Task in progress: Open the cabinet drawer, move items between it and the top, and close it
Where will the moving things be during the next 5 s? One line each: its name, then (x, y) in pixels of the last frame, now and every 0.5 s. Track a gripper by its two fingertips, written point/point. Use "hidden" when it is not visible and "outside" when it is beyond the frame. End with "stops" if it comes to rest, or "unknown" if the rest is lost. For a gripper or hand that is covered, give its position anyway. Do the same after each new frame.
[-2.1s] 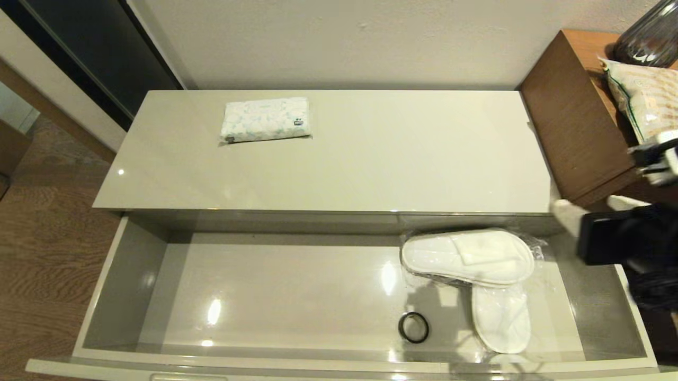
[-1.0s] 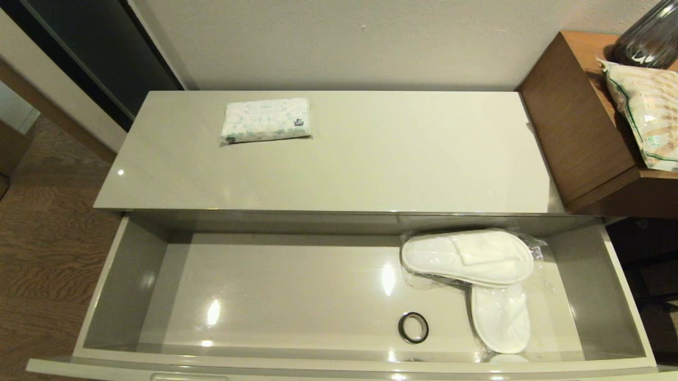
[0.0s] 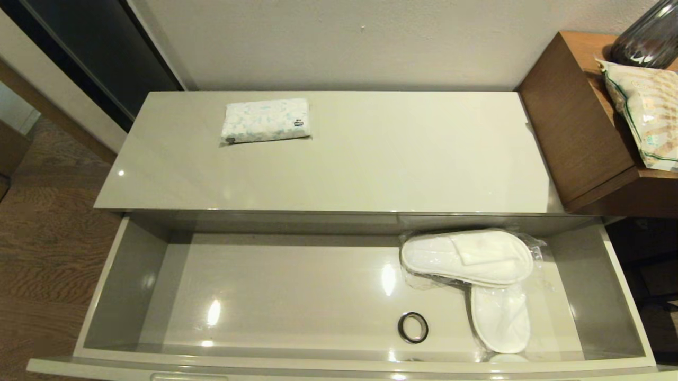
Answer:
robot's left gripper: outside outside outside outside outside outside outside (134, 140)/(137, 140) (243, 127)/(244, 127) (252, 130)/(253, 130) (241, 114)/(245, 115)

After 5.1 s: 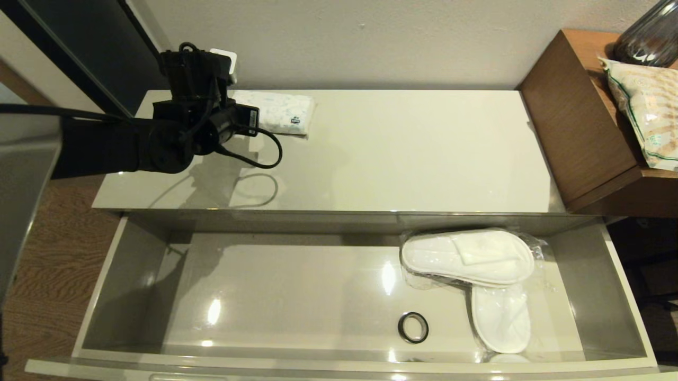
white patterned tissue pack: (270, 112) (270, 112) (272, 113) (272, 117) (269, 124) (265, 132) (264, 133) (266, 133) (269, 134) (269, 136) (265, 142)
robot's left gripper: (233, 107)/(246, 110) (231, 97)/(267, 104) (243, 117)/(281, 125) (243, 133)/(280, 142) (232, 142)/(269, 151) (220, 145)/(261, 151) (202, 133)/(250, 122) (217, 156)/(259, 140) (234, 159)/(266, 146) (243, 160)/(261, 151) (237, 169)/(256, 160)

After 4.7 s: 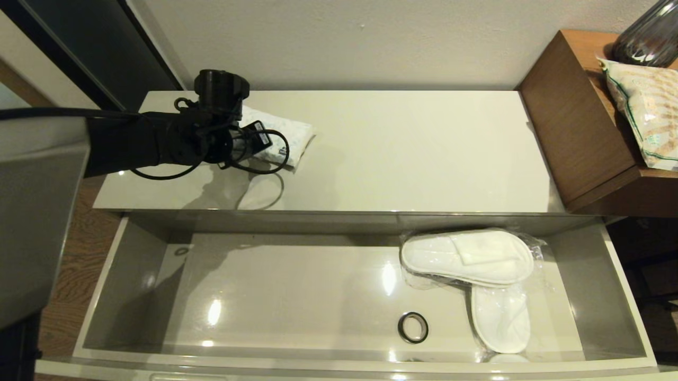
white patterned tissue pack: (268, 137) (263, 144) (260, 156) (260, 156) (260, 156) (260, 157) (265, 162) (258, 174) (224, 210) (197, 300) (204, 291)
robot's left gripper: (242, 162)/(261, 153) (235, 169)/(254, 160) (221, 164)/(223, 163) (208, 177)/(212, 175) (226, 161)/(258, 144) (237, 171)/(277, 152) (256, 188)/(294, 172) (258, 195)/(281, 186) (214, 211)/(233, 205) (160, 335)/(179, 333) (184, 305)/(191, 304)

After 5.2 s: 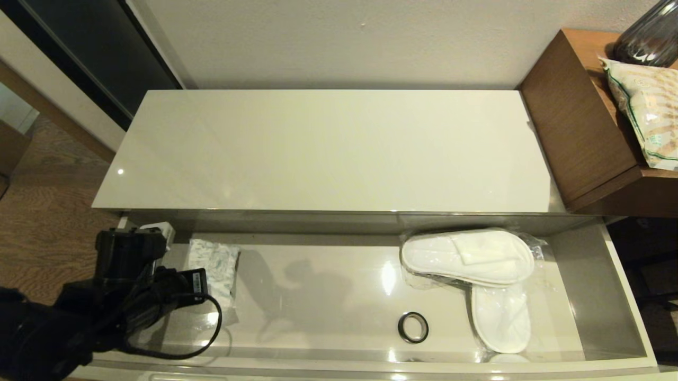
robot's left gripper: (191, 282)/(197, 281) (185, 280)/(207, 277) (154, 261)/(199, 258) (74, 293)/(75, 293) outside outside outside outside outside stops

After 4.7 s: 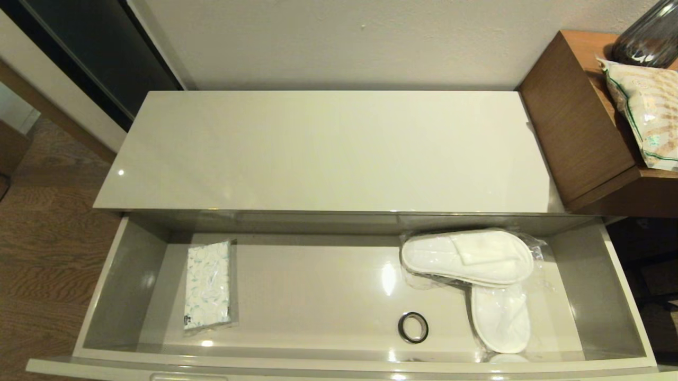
white slippers in plastic wrap: (469, 257) (469, 257) (469, 257) (469, 257) (469, 257) (469, 257) (469, 257) (469, 260) (469, 262) (476, 263) (482, 264)
robot's right gripper: outside outside outside outside (556, 270)/(558, 270) (517, 286)/(518, 287) (494, 269)/(525, 286) (479, 252)/(518, 276) (470, 245)/(510, 265) (475, 252)/(505, 265) (494, 250)/(495, 251)

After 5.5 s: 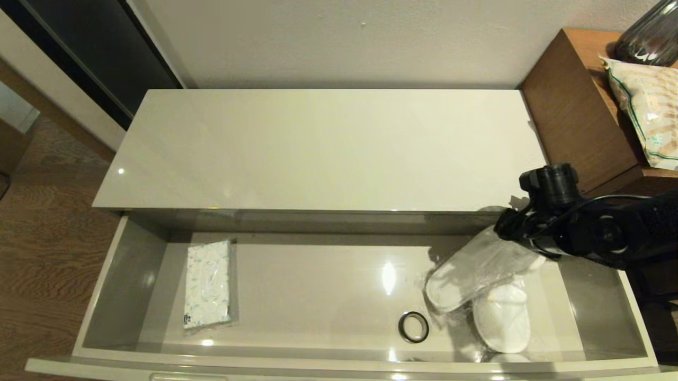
white slippers in plastic wrap: (488, 265) (490, 272) (490, 275) (489, 275) (485, 276) (477, 277) (471, 277) stops
robot's right gripper: (506, 237)/(507, 238) (525, 227)/(527, 228) (525, 261)/(539, 267) (518, 267)/(557, 284) (511, 276)/(556, 298) (489, 280)/(521, 293) (511, 267)/(512, 267) (515, 264)/(520, 266) (502, 259)/(533, 273) (486, 263)/(524, 277) (476, 270)/(515, 283)

